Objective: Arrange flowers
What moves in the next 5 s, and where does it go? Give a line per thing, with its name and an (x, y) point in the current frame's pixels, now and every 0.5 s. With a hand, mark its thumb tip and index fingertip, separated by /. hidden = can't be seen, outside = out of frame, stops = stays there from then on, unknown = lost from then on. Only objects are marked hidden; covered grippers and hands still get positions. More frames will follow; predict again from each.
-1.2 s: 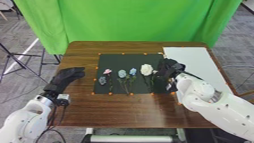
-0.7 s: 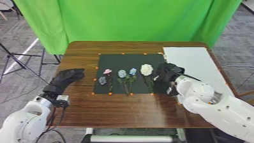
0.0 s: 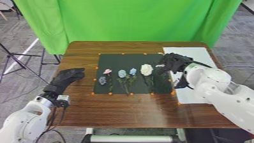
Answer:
small white flower: (160, 67) (159, 69) (158, 70) (157, 71) hidden (158, 81) stops
left hand: (77, 79)/(85, 75) (78, 79)/(85, 75) (78, 79)/(85, 75) (77, 79)/(85, 75) (77, 79)/(85, 75) (77, 79)/(85, 75) (77, 79)/(85, 75) (75, 77)/(83, 74) (70, 73)/(78, 69) (72, 74)/(80, 71) (74, 76)/(82, 73)
right hand: (158, 73)/(156, 65) (155, 74)/(158, 66) (154, 75)/(156, 67) (153, 77)/(154, 67) (153, 80)/(154, 73) (151, 80)/(153, 75) (153, 78)/(155, 69) (172, 68)/(165, 60) (214, 46)/(184, 51) (211, 58)/(191, 58) (199, 76)/(193, 68)

